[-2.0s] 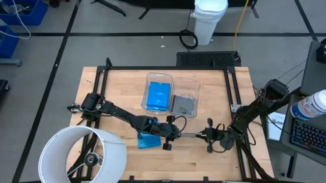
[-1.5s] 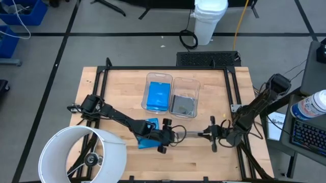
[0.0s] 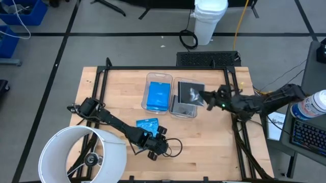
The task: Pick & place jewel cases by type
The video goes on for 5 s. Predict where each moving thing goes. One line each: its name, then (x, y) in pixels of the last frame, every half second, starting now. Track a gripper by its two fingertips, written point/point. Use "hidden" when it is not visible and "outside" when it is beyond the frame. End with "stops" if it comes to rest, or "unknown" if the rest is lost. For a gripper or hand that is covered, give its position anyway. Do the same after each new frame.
dark grey jewel case: (192, 94) (184, 100) (183, 103) (182, 104) (183, 104) stops
robot's right gripper: (199, 91)/(199, 91) (189, 95)/(190, 95) (187, 98)/(188, 98) (184, 101)/(186, 101) (186, 101)/(188, 101) (188, 104)/(191, 104) (191, 104)/(193, 102) (193, 101)/(195, 98) (193, 100)/(195, 97) (193, 92)/(195, 90) (185, 102)/(186, 99)

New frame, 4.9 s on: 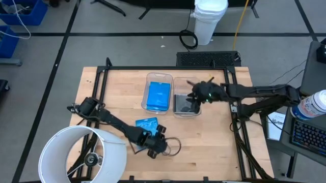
blue wrapped case: (148, 133) (148, 133) (148, 133) (148, 133) (148, 133) (148, 133) (148, 133) (148, 133) (151, 133) (154, 135) (155, 137)
robot's left gripper: (167, 140)/(165, 144) (160, 144)/(159, 148) (165, 136)/(163, 141) (160, 138)/(158, 140) (148, 128)/(148, 129) (140, 126)/(140, 127) (136, 127)/(136, 127) (136, 128)/(136, 128) (138, 129)/(138, 129) (142, 131)/(142, 132) (145, 135)/(145, 135)
robot's right gripper: (186, 98)/(187, 95) (188, 121)/(188, 121) (184, 131)/(184, 131) (178, 139)/(178, 139) (176, 136)/(176, 136) (170, 136)/(170, 136) (168, 136)/(168, 136) (165, 132)/(165, 132) (164, 131)/(164, 131) (165, 132)/(165, 132) (168, 135)/(168, 135)

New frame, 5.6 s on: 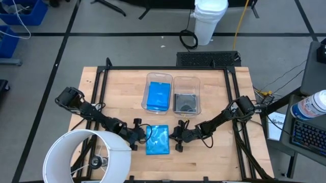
robot's left gripper: (146, 136)/(146, 136) (142, 128)/(141, 129) (145, 129)/(145, 129) (141, 129)/(141, 129) (141, 132)/(141, 132) (147, 133)/(147, 133) (147, 136)/(147, 136) (148, 136)/(148, 136) stops
robot's right gripper: (168, 135)/(168, 135) (168, 135)/(168, 135) (168, 135)/(168, 135) (168, 135)/(168, 135) (168, 135)/(168, 135) (169, 135)/(169, 135) (170, 138)/(170, 138) (171, 137)/(171, 137) (172, 143)/(172, 143) (176, 137)/(176, 137) (172, 136)/(175, 134)

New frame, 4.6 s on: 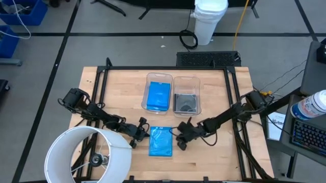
blue wrapped case: (161, 141) (161, 141) (164, 141) (170, 141) (169, 141) (172, 131) (172, 132) (171, 132) (171, 133) (171, 135) (172, 137)
robot's left gripper: (150, 136)/(150, 137) (150, 137)/(150, 137) (153, 142)/(153, 142) (155, 140)/(155, 140) (151, 139)/(151, 141) (159, 133)/(158, 137) (164, 128)/(161, 137) (164, 131)/(162, 137) (163, 132)/(163, 134) stops
robot's right gripper: (176, 139)/(176, 138) (172, 135)/(175, 133) (167, 132)/(170, 130) (166, 138)/(167, 137) (166, 140)/(166, 140) (172, 134)/(172, 134) (173, 134)/(173, 134) (171, 132)/(171, 132) (172, 135)/(173, 134) (182, 137)/(184, 131) (178, 141)/(181, 128)

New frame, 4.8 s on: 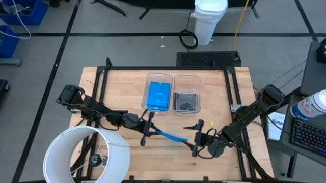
blue wrapped case: (172, 137) (172, 138) (172, 132) (171, 132) (171, 131) (171, 130) (171, 127) (174, 115) (177, 103) (172, 98) (164, 95)
robot's left gripper: (163, 132)/(163, 133) (163, 131)/(163, 132) (164, 128)/(164, 130) (164, 128)/(164, 130) (164, 129)/(163, 130) (164, 129)/(163, 131) (161, 127)/(160, 131) (157, 122)/(156, 129) (155, 122)/(154, 129) (153, 119)/(152, 125) (151, 117)/(150, 123)
robot's right gripper: (180, 140)/(183, 128) (179, 143)/(181, 129) (179, 147)/(180, 133) (174, 136)/(176, 124) (175, 133)/(175, 129) (175, 131)/(175, 130) (175, 129)/(175, 128) (178, 119)/(178, 118) (182, 102)/(183, 100) (175, 82)/(175, 81) (162, 82)/(162, 82)

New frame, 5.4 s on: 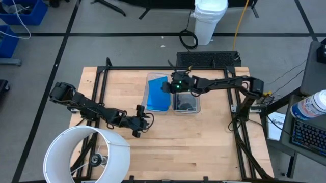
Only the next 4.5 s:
robot's left gripper: (151, 117)/(150, 123) (151, 118)/(149, 124) (151, 119)/(150, 125) (151, 120)/(150, 125) (151, 120)/(150, 126) (153, 119)/(152, 126) (155, 115)/(154, 117) (153, 115)/(153, 115) (143, 109)/(143, 109) (138, 107)/(138, 107)
robot's right gripper: (161, 87)/(161, 87) (158, 91)/(159, 91) (156, 93)/(159, 92) (157, 91)/(161, 89) (161, 82)/(166, 80) (168, 87)/(170, 82) (175, 93)/(175, 93) (191, 99)/(191, 99) (203, 100)/(203, 100) (205, 101)/(205, 101)

